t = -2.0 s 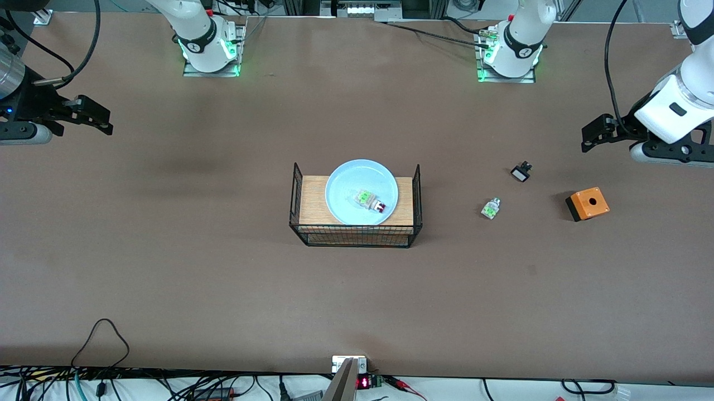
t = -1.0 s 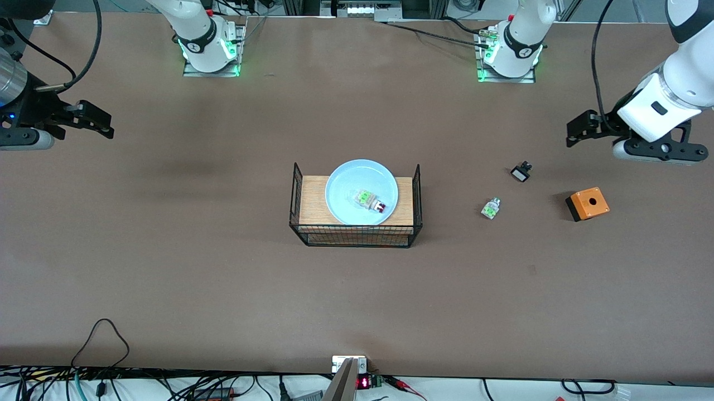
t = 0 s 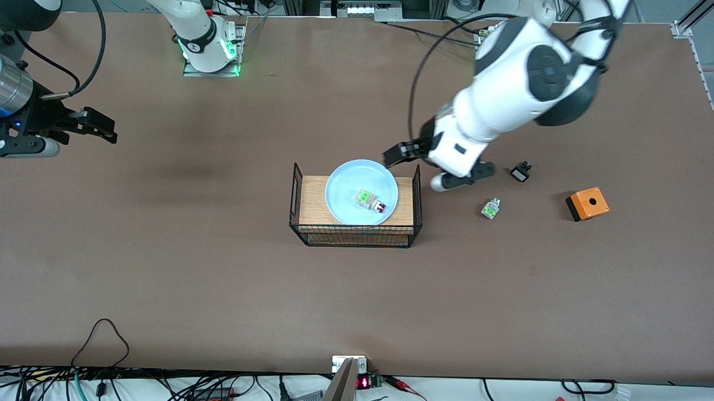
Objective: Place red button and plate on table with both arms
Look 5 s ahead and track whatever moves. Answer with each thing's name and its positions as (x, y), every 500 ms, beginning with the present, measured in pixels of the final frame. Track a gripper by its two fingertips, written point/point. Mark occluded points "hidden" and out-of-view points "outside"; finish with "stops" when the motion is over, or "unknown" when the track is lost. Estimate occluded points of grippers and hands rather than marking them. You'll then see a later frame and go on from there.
red push button with green and white body: (370, 202) (370, 202) (370, 202) (370, 202) (369, 200) (368, 187) hidden hidden (505, 208) (534, 217) (542, 226)
robot's left gripper: (388, 164)/(421, 156) (354, 182)/(379, 162) (364, 205)/(387, 184) (357, 214)/(378, 195) (363, 206)/(374, 197) (362, 194)/(374, 185) (381, 168)/(397, 162) (442, 194)/(459, 192) (492, 212)/(509, 213) (529, 223)/(544, 225) (532, 232)/(546, 235)
robot's right gripper: (69, 140)/(113, 140) (70, 141)/(114, 140) (69, 141)/(113, 140) (71, 143)/(115, 142) (71, 145)/(115, 144) (73, 146)/(117, 146) (75, 148)/(118, 147) (135, 142)/(174, 145) (239, 136)/(275, 147) (306, 142)/(332, 164) (325, 161)/(343, 187)

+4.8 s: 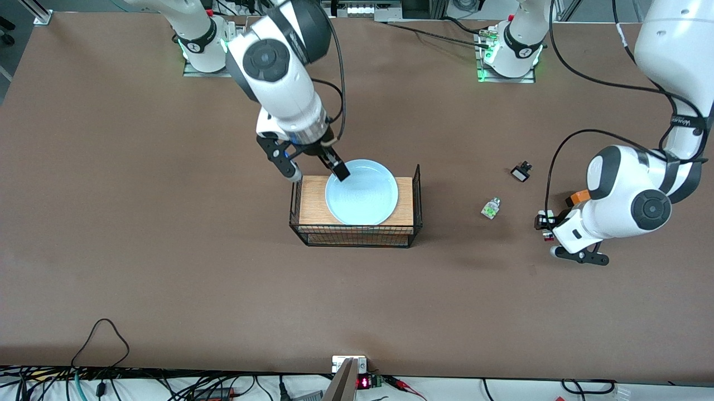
red push button with green and white body: (546, 224) (538, 228) (533, 229) stops
light blue plate: (361, 193) (361, 193) (361, 193) (361, 193) (361, 193) (361, 193) (361, 193) (360, 192) (358, 187) (358, 168) (316, 165)
robot's left gripper: (537, 227)/(552, 230) (529, 232)/(542, 237) (525, 228)/(537, 234) (519, 226)/(540, 236) (516, 223)/(543, 237) (519, 218)/(548, 232) (535, 201)/(571, 214) (555, 178)/(597, 189) (592, 173)/(638, 177) (592, 159)/(638, 162) (586, 153)/(631, 156)
robot's right gripper: (321, 154)/(342, 179) (326, 164)/(344, 190) (334, 158)/(352, 184) (331, 160)/(348, 186) (330, 159)/(347, 184) (333, 163)/(344, 180) (335, 165)/(342, 176) (336, 166)/(341, 173) (337, 167)/(337, 168) (334, 151)/(335, 152) (302, 123)/(302, 124)

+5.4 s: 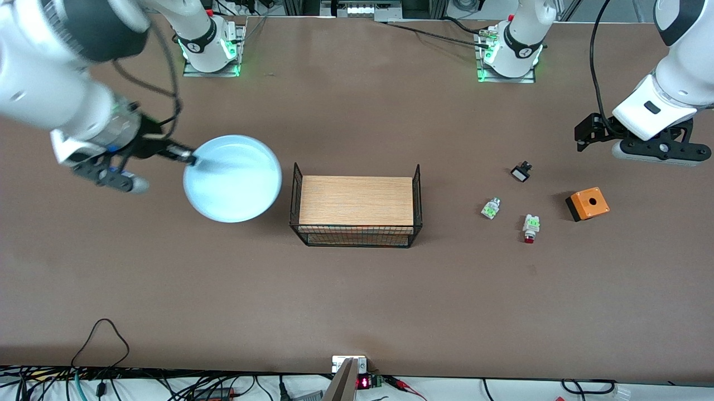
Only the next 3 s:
light blue plate: (232, 178) (217, 184) (201, 189) (194, 190) stops
robot's right gripper: (193, 161)/(194, 161) (153, 180)/(154, 180) (157, 190)/(158, 190) (158, 187)/(160, 187) (139, 188)/(163, 188) (122, 185)/(159, 185) (65, 170)/(105, 172)

